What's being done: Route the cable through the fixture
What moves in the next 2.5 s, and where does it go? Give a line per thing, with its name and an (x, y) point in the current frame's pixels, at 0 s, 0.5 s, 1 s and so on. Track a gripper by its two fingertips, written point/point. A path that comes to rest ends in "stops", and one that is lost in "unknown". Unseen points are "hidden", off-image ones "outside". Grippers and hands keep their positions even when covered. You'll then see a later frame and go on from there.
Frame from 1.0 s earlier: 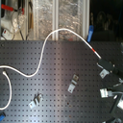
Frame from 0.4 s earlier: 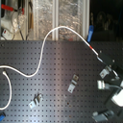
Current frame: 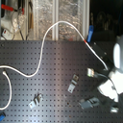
robot's right gripper: (106, 72)/(107, 71) (101, 68)/(102, 67) (105, 67)/(106, 67) (107, 67)/(108, 66) (105, 66)/(106, 66) (102, 65)/(103, 65)

